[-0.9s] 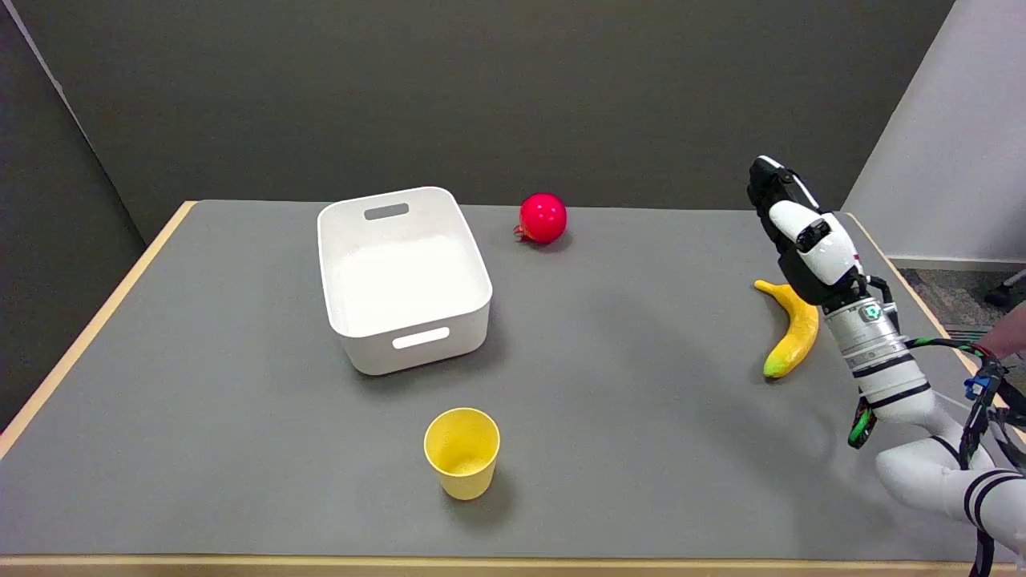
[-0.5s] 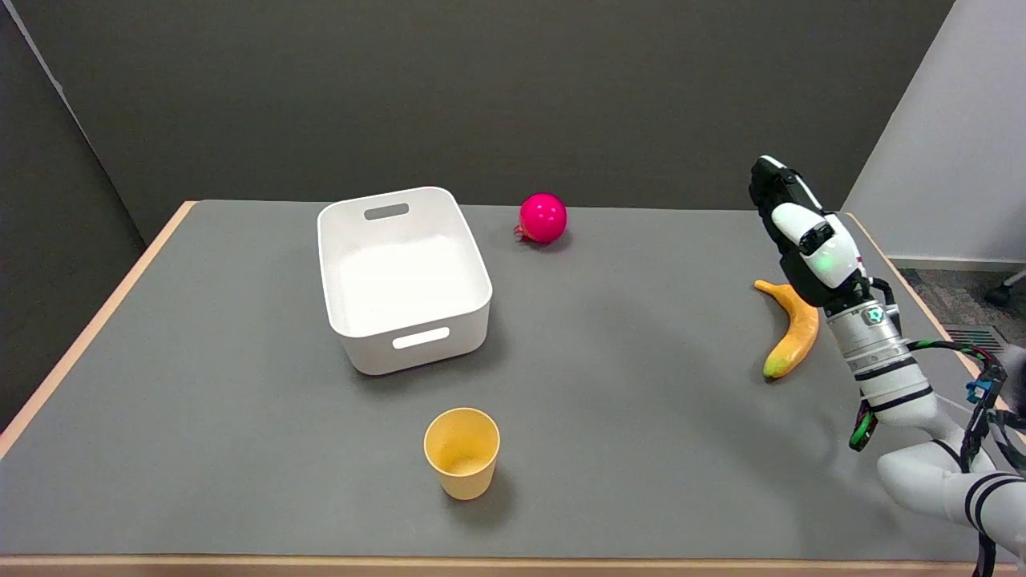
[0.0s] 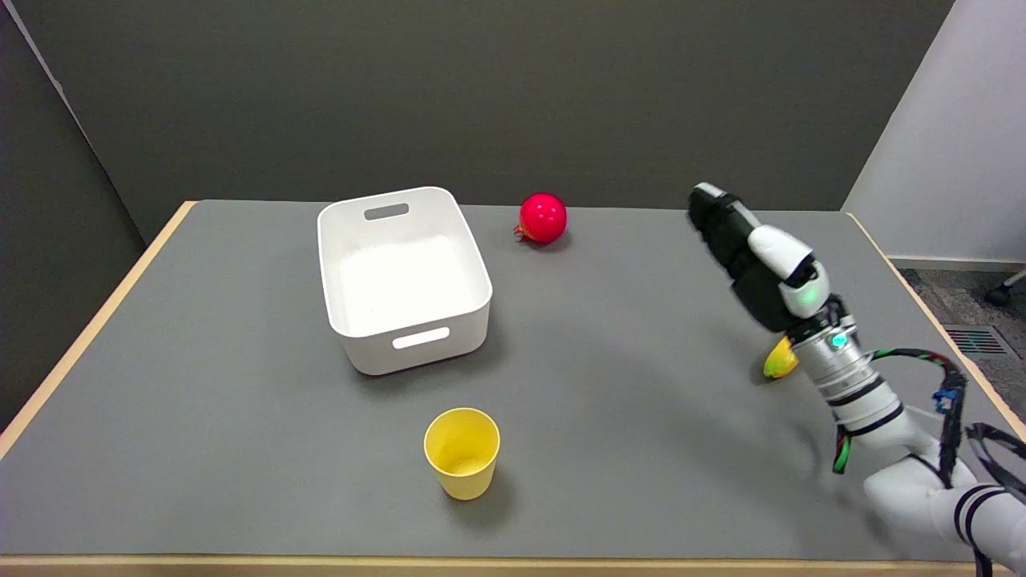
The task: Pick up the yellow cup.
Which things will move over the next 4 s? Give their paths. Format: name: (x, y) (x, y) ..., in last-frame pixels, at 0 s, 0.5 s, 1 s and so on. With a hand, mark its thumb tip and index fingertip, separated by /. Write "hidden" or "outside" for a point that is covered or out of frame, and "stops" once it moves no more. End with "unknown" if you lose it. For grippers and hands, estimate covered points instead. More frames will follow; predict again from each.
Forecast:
yellow cup: (462, 452) (462, 452) (462, 452) (462, 452) (462, 452) (462, 452) (462, 452) (470, 441) (483, 422)
five-fingered robot hand: (753, 237)/(697, 189) (648, 329)/(611, 256) (580, 378)/(553, 293) (543, 417)/(508, 321) (545, 468)/(487, 399) (535, 467)/(473, 400) (525, 465)/(459, 402) (517, 458)/(463, 404) (510, 446)/(478, 408)

